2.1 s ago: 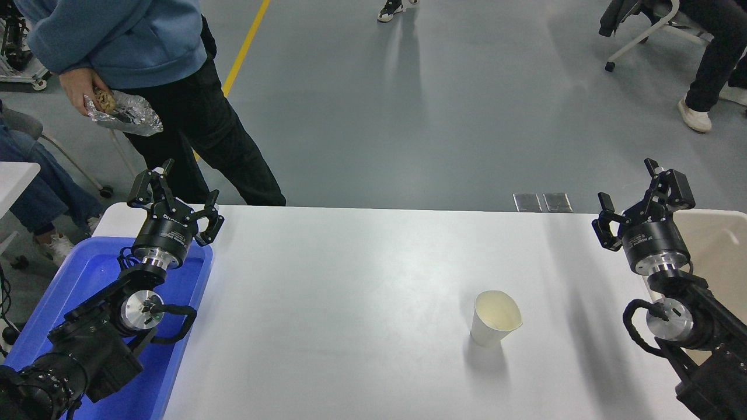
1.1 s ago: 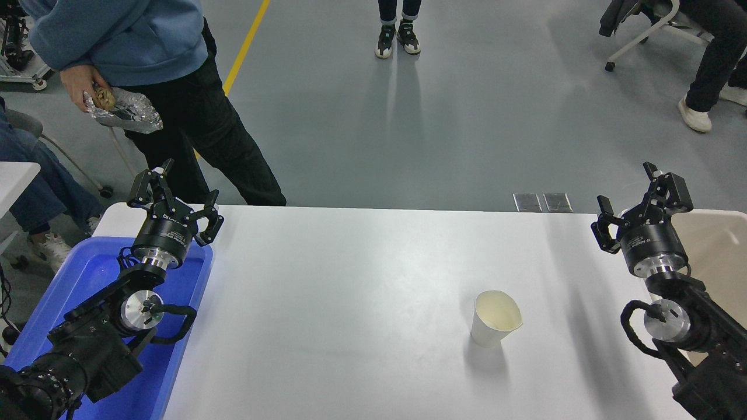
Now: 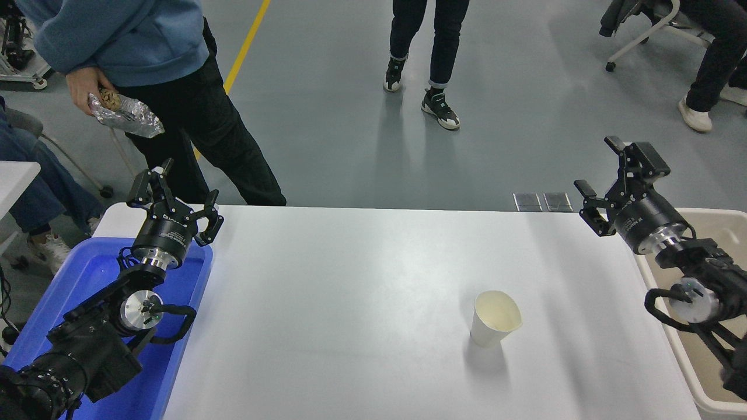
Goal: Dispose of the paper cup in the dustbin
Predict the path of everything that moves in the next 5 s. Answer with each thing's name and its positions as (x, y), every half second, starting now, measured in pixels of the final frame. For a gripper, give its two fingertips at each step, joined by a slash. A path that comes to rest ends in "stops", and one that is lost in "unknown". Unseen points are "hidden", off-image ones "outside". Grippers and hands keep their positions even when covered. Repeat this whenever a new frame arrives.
white paper cup: (495, 317) (495, 317) (495, 317) (495, 317) (495, 317) (495, 317) (495, 316) (497, 300) (514, 255) (539, 220) (575, 210)
robot's right gripper: (611, 136)/(581, 176) (529, 154)/(534, 188) (484, 218)/(513, 225) (465, 289)/(496, 272) (481, 307)/(510, 282) (487, 306)/(500, 294) (498, 303)/(498, 303) (498, 291)/(498, 291) (516, 241)/(516, 241) (533, 204)/(533, 204) (583, 199)/(583, 199)

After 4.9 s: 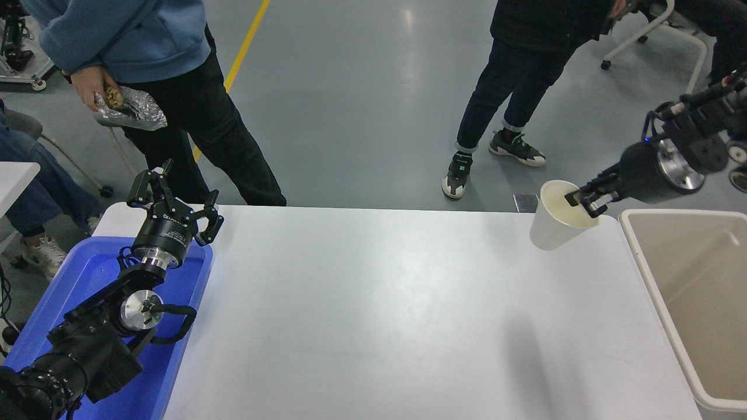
white paper cup: (561, 213) (619, 200) (673, 214) (726, 226) hidden (743, 290) (742, 293) hidden hidden hidden hidden
robot's right gripper: (567, 202)/(567, 202) (632, 192)/(632, 192) (694, 209)/(694, 209) outside outside outside outside outside outside outside (738, 179)/(713, 220)

